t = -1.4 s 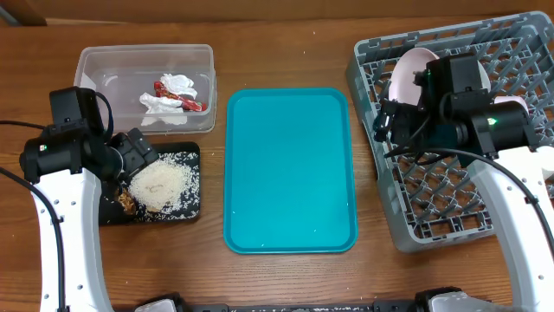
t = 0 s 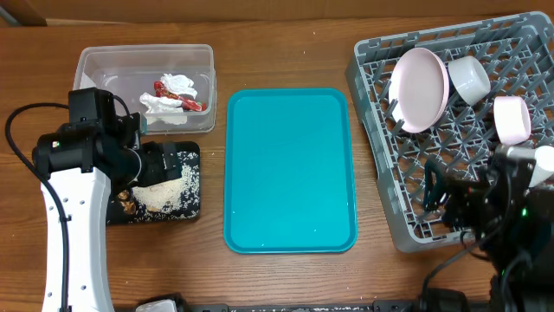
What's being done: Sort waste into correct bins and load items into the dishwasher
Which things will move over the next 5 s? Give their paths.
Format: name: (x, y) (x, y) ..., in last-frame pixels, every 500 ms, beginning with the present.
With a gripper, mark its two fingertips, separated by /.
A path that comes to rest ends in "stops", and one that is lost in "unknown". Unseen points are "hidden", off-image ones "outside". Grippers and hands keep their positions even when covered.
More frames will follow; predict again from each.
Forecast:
robot's left gripper: (136, 181)/(180, 167) (135, 173)/(179, 160) (135, 173)/(179, 160) (135, 173)/(179, 160) (135, 173)/(179, 160) (135, 173)/(179, 160) (135, 173)/(179, 159) (135, 173)/(179, 160) (135, 173)/(179, 159) (120, 155)/(167, 142) (151, 144)/(197, 141)
robot's right gripper: (428, 165)/(478, 168) (427, 170)/(477, 173) (424, 171)/(474, 173) (410, 176)/(459, 171) (408, 172)/(460, 160) (407, 173)/(453, 170) stops

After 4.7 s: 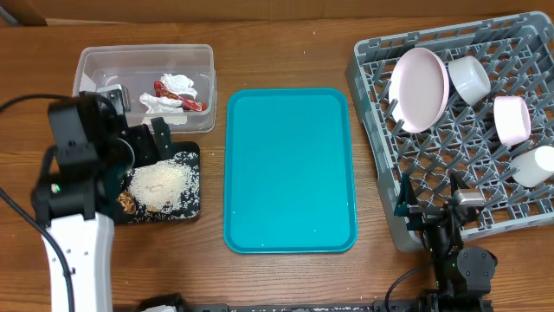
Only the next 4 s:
robot's left gripper: (122, 139)/(169, 128) (149, 148)/(197, 149) (152, 165)/(200, 169) (152, 175)/(200, 179) (158, 182)/(203, 185) stops

